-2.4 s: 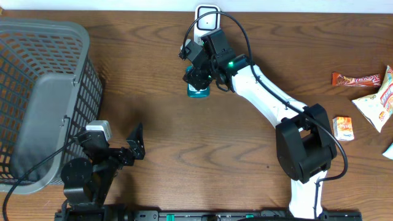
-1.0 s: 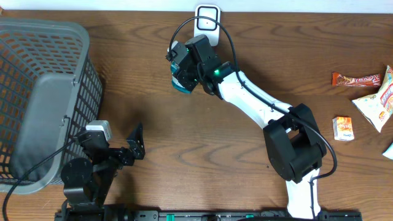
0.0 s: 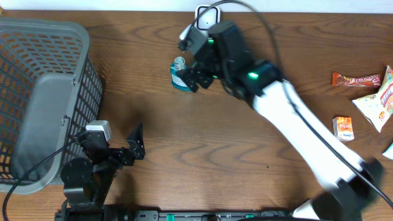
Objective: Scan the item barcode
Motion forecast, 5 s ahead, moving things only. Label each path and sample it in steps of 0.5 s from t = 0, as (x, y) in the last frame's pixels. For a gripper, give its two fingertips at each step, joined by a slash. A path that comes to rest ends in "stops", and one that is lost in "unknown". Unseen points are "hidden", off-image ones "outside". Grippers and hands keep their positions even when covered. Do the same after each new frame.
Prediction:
blue Listerine mouthwash bottle: (181, 75) (181, 75) (180, 74) (177, 71) (174, 67) stops
robot's right gripper: (177, 74)/(199, 48) (174, 72)/(193, 45) (167, 70)/(183, 45) (171, 73)/(179, 61) (168, 80)/(184, 57) (164, 68)/(182, 44) (165, 62)/(186, 42) (163, 66)/(182, 46) (160, 71)/(175, 48) (160, 70)/(173, 48) (162, 64)/(166, 56)

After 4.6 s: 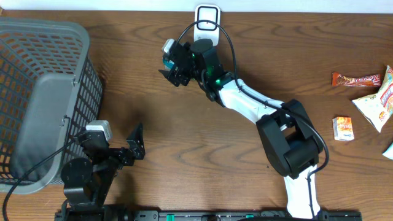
blue Listerine mouthwash bottle: (174, 66) (172, 66) (178, 74) (187, 82) (194, 79) (209, 52) (217, 25) (218, 8) (213, 7) hidden hidden
robot's right gripper: (160, 70)/(172, 50) (161, 63)/(164, 58) (166, 72)/(170, 66) (178, 77)/(179, 72) (187, 70)/(189, 66) (199, 45)/(205, 40) (205, 17)/(211, 12) outside (194, 3)/outside (225, 10)/(229, 5) (299, 50)/(305, 46)

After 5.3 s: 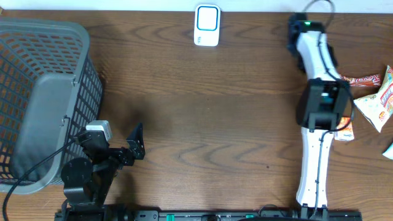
red candy bar: (356, 80) (369, 79) stops
robot's right gripper: (319, 69)/(338, 64) (322, 64)/(352, 61) (316, 22)/(359, 28) (343, 48)/outside (362, 65)/outside (380, 105)/outside outside outside (381, 209)/outside (363, 144)/(387, 168) (351, 125)/(372, 147)

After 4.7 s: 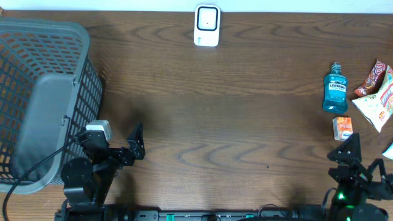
robot's left gripper: (109, 123)/(140, 124) (109, 123)/(140, 124) (109, 123)/(140, 124) (109, 123)/(140, 124) (109, 123)/(140, 124) (109, 123)/(140, 124) (109, 123)/(140, 124) (109, 123)/(140, 124) (109, 123)/(140, 124) (109, 123)/(140, 124) (119, 113)/(150, 119)
robot's right gripper: (356, 133)/(379, 156) (348, 122)/(367, 143) (338, 120)/(355, 139) (333, 122)/(351, 142) (313, 121)/(344, 134) (299, 122)/(333, 128) (294, 124)/(329, 126) stops

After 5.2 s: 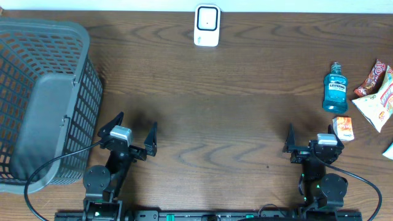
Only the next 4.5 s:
robot's left gripper: (124, 113)/(155, 122) (120, 127)/(150, 131) (118, 130)/(148, 133) (112, 124)/(145, 128) stops

